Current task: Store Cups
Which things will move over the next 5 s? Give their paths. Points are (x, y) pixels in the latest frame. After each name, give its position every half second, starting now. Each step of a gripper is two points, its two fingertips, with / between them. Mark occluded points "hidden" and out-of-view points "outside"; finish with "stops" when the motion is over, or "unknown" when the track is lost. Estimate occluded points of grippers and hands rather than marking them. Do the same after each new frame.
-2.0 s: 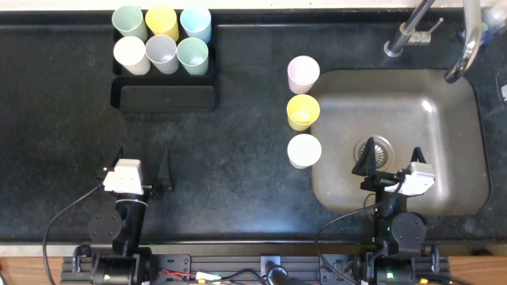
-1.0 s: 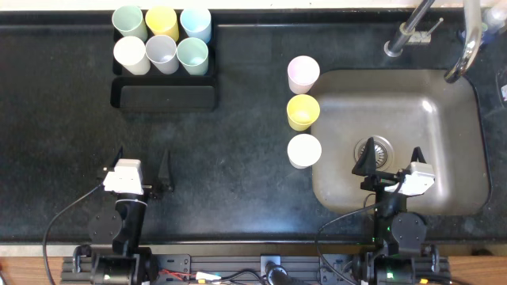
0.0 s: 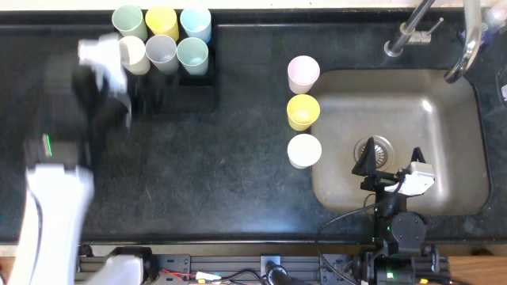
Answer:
pink cup: (303, 74) (303, 74) (303, 74) (303, 74) (302, 74) (281, 57) (226, 55) (157, 71) (118, 82) (122, 82) (125, 84)
robot's left gripper: (137, 82)/(175, 76) (258, 56)/(301, 55) (265, 67)/(304, 61) (264, 76)/(302, 69) (264, 82)/(300, 75) (279, 66)/(279, 66) (104, 63)/(104, 62) (83, 100)/(84, 100) (102, 92)/(103, 92) (107, 91)/(107, 91) (111, 94)/(111, 93)

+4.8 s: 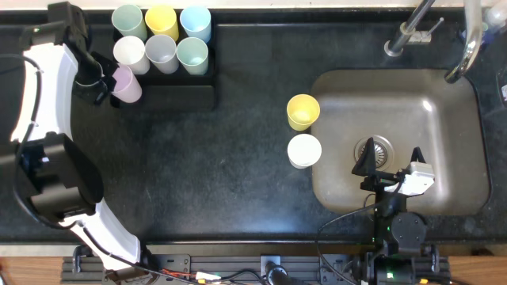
yellow cup: (303, 112) (303, 112) (303, 112) (303, 112) (303, 112) (303, 112) (301, 112) (296, 106) (206, 86) (155, 77) (158, 82)
robot's left gripper: (110, 94)/(110, 93) (118, 95)/(118, 95) (108, 112)/(128, 81) (126, 86)/(155, 55) (267, 102)/(307, 94) (264, 115)/(300, 106) (279, 114)/(287, 112) (280, 107)/(280, 107) (147, 81)/(147, 80) (142, 91)/(142, 91) (145, 95)/(145, 95)

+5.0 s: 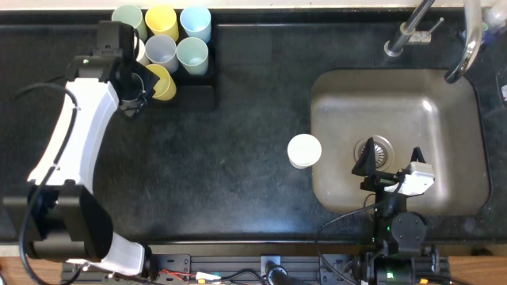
robot's left gripper: (145, 95)/(145, 95) (149, 98)/(149, 98) (149, 99)/(149, 99) (139, 115)/(160, 85) (123, 112)/(145, 76) (72, 166)/(111, 141) (90, 132)/(142, 134) (121, 151)/(164, 154) (123, 145)/(166, 149) stops

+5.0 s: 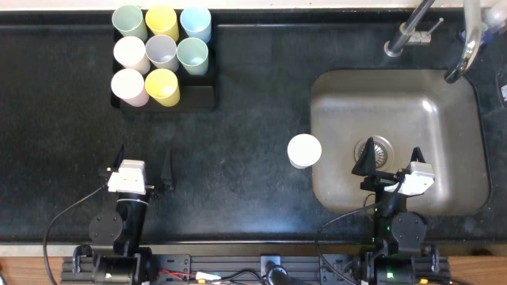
white cup: (304, 151) (304, 151) (304, 151) (304, 151) (306, 150) (306, 136) (286, 88) (248, 86) (209, 85) (200, 80) (199, 80)
robot's right gripper: (373, 139)/(416, 147) (369, 141)/(413, 148) (350, 132)/(399, 130) (315, 147)/(352, 130) (310, 149)/(344, 132) (324, 140)/(324, 140) (296, 66)/(296, 66) (226, 65)/(226, 65) (215, 77)/(215, 77) (217, 69)/(217, 69) (212, 73)/(212, 73)

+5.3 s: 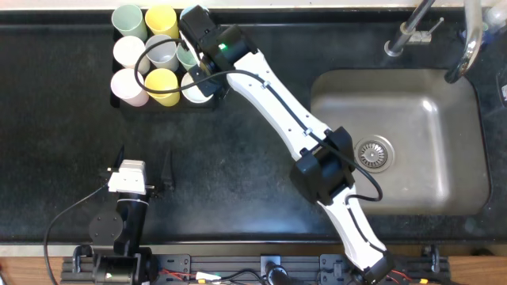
robot's right gripper: (213, 78)/(213, 78) (214, 82)/(214, 82) (204, 91)/(225, 74) (202, 70)/(233, 47) (330, 26)/(385, 23) (390, 135)/(437, 154) (395, 128)/(441, 142) (379, 137)/(422, 150) (365, 174)/(405, 184) (364, 158)/(404, 169) (367, 136)/(410, 141)

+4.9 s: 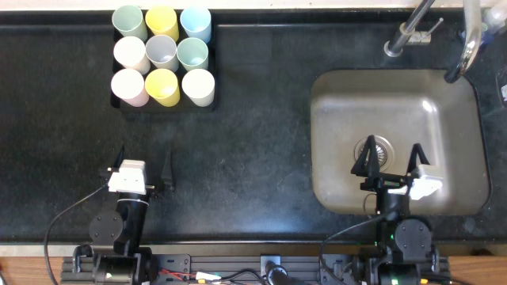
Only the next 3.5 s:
robot's right gripper: (372, 136)/(415, 143) (354, 142)/(396, 143) stops

